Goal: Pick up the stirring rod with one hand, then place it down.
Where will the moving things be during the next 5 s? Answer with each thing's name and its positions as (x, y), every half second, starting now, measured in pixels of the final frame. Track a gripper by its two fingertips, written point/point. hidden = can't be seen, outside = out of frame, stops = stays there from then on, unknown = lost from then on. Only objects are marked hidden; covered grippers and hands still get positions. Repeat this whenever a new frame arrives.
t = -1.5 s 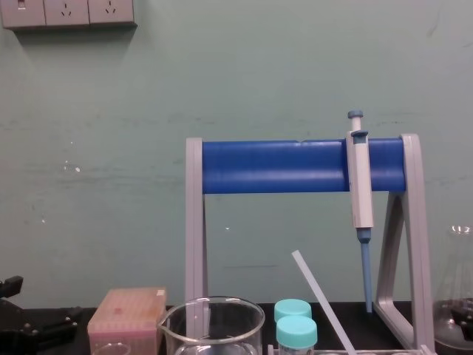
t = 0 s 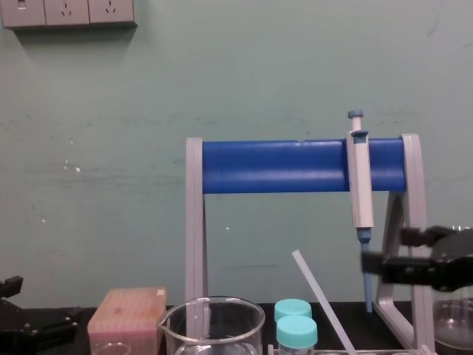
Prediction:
white stirring rod: (352, 351) (352, 351) (352, 351) (352, 351) (352, 351) (352, 351) (351, 349) (356, 332) (376, 264) (397, 171) (408, 127)
right black gripper: (367, 262)/(405, 237) (329, 286)/(363, 255) (298, 298)/(331, 266) (281, 301)/(315, 269) (281, 299)/(312, 271) (289, 292)/(308, 275) (299, 285)/(305, 279) (310, 261)/(316, 255) (346, 185)/(352, 179) (381, 92)/(387, 87) (395, 50)/(401, 45)

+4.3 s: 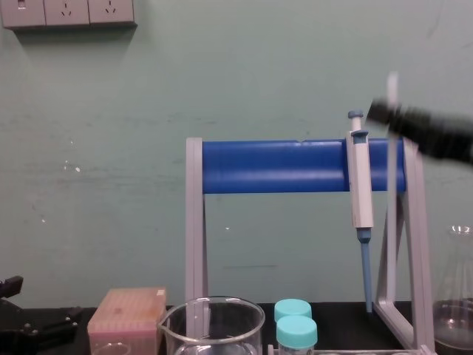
white stirring rod: (392, 193) (406, 137) (406, 130) (403, 134) (400, 139) (401, 142) (402, 140) (401, 140) (400, 141) (400, 142) (398, 146)
right black gripper: (373, 113)/(379, 108) (392, 60)/(398, 54) (392, 53)/(399, 47) (388, 57)/(395, 52) (384, 62)/(391, 57) (385, 65)/(392, 59) (386, 63)/(392, 58) (385, 63)/(392, 58) (385, 63)/(391, 58) (384, 64)/(390, 59) (381, 68)/(388, 63)

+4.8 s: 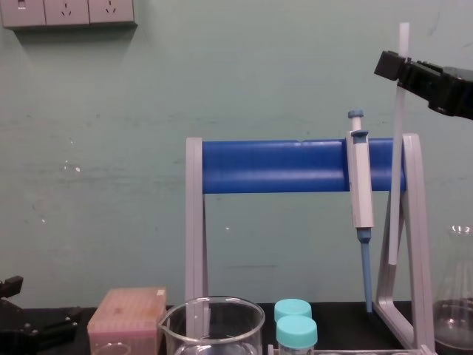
white stirring rod: (398, 143) (397, 150) (393, 195) (385, 247) (373, 284) (361, 317) (356, 336) (357, 337) (352, 346) stops
right black gripper: (382, 66)/(389, 61) (379, 72)/(386, 66) (370, 117)/(377, 111) (358, 168)/(365, 162) (345, 205)/(352, 198) (331, 238)/(338, 231) (321, 257)/(328, 251) (323, 259)/(330, 252) (314, 260)/(330, 248) (305, 264)/(337, 245) (401, 252)/(409, 241)

